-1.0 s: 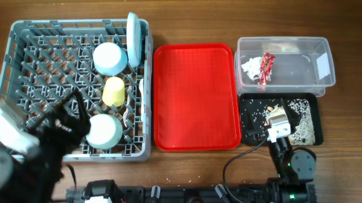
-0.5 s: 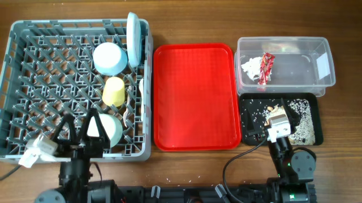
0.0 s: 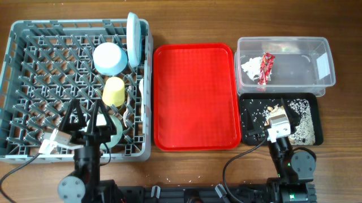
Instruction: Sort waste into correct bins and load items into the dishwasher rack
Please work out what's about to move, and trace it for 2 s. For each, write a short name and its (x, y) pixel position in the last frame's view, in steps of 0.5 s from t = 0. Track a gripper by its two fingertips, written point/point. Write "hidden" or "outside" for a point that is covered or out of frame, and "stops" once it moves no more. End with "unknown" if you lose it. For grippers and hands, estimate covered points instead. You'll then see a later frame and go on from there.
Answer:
robot's left gripper: (74, 99)/(97, 98) (87, 104)/(107, 99) (90, 108)/(120, 106) stops

